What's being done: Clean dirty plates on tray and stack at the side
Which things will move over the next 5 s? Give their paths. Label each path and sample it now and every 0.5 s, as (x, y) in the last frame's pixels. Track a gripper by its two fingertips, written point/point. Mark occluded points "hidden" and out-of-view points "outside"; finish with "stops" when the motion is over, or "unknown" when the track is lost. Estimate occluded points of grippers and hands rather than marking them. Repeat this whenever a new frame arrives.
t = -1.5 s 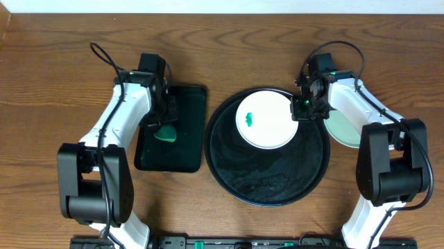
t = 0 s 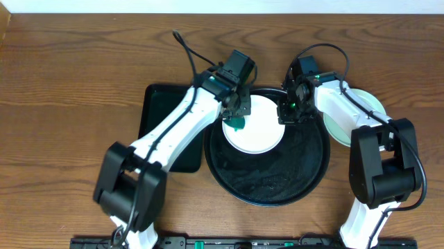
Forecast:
green sponge: (237, 113) (238, 115) (239, 118) (239, 120) (238, 119) (238, 119) (242, 120) (250, 120) (258, 120) (245, 114) (245, 111)
robot's left gripper: (236, 108)/(239, 108) (237, 118)/(239, 118) (236, 118)/(238, 118) (236, 118)/(238, 118) (233, 116)/(235, 115) (233, 117)/(235, 117) (237, 119)/(239, 119) (242, 118)/(244, 118) (259, 117)/(261, 117) (245, 109)/(247, 109) (243, 106)/(245, 106)

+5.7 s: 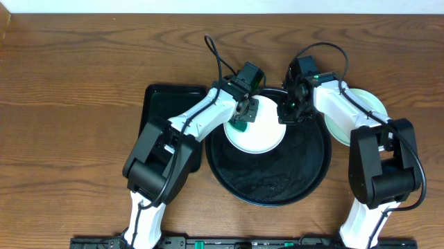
green sponge: (243, 116) (258, 112) (249, 112) (244, 115) (241, 118) (242, 118) (244, 117) (247, 116) (252, 120) (258, 124) (247, 122)
robot's left gripper: (243, 112)/(245, 112) (260, 111)/(262, 112) (249, 103)/(251, 103) (237, 119)/(239, 118) (237, 121)/(238, 120) (249, 118)/(251, 117) (260, 117)/(261, 117) (242, 114)/(244, 114) (238, 117)/(240, 117) (252, 121)/(254, 121) (260, 122)/(262, 121)

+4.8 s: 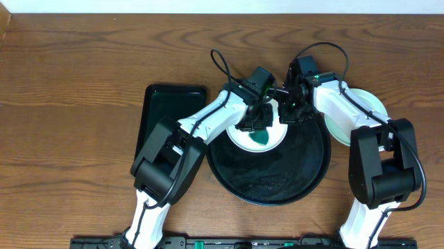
green sponge: (262, 126) (225, 117) (190, 119) (169, 133) (174, 133) (190, 121) (208, 113) (225, 117) (238, 123) (245, 124) (250, 123)
robot's left gripper: (264, 125)/(266, 125) (236, 101)/(238, 101) (181, 112)/(183, 112) (166, 131)/(168, 131) (166, 136)/(168, 136) (179, 110)/(181, 110) (211, 110)/(213, 110) (235, 106)/(237, 106) (237, 121)/(239, 121) (244, 122)/(246, 122) (261, 123)/(263, 122)

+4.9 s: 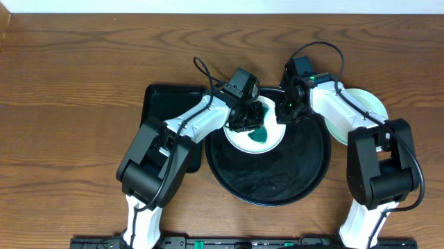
green sponge: (260, 124) (212, 117) (179, 126) (174, 139) (173, 141) (171, 143) (168, 143) stops
robot's left gripper: (261, 124)/(263, 123) (222, 98)/(224, 98) (176, 127)/(178, 127) (172, 136)/(174, 136) (171, 136)/(173, 136) (170, 140)/(172, 140) (163, 141)/(172, 140) (154, 116)/(170, 114) (94, 116)/(124, 103) stops

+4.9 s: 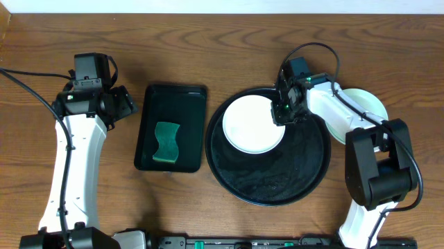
white plate: (254, 124) (254, 124) (253, 124) (251, 125) (250, 126) (253, 128) (234, 109) (192, 93) (178, 92) (180, 86) (176, 78)
robot's right gripper: (275, 121)/(283, 120) (275, 121)/(283, 120) (278, 120)/(281, 119) (279, 118)/(279, 118) (278, 121)/(278, 121) (281, 127)/(281, 127) (267, 107)/(267, 107) (219, 94)/(219, 94) (211, 93)/(211, 93) (215, 88)/(215, 88) (205, 71)/(205, 71)

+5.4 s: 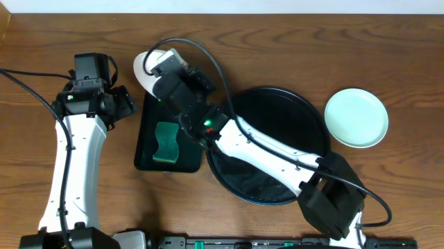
white plate: (164, 76) (164, 75) (167, 76) (174, 80) (181, 85) (185, 90) (190, 93) (191, 93) (195, 91) (194, 86) (191, 83)
robot's right gripper: (190, 64)/(190, 64) (181, 61)/(181, 61) (181, 61)/(181, 61) (183, 63)/(183, 63) (196, 71)/(196, 71) (200, 74)/(200, 74) (204, 76)/(204, 76) (206, 79)/(206, 79) (217, 75)/(217, 75) (220, 83)/(220, 83) (248, 68)/(248, 68)

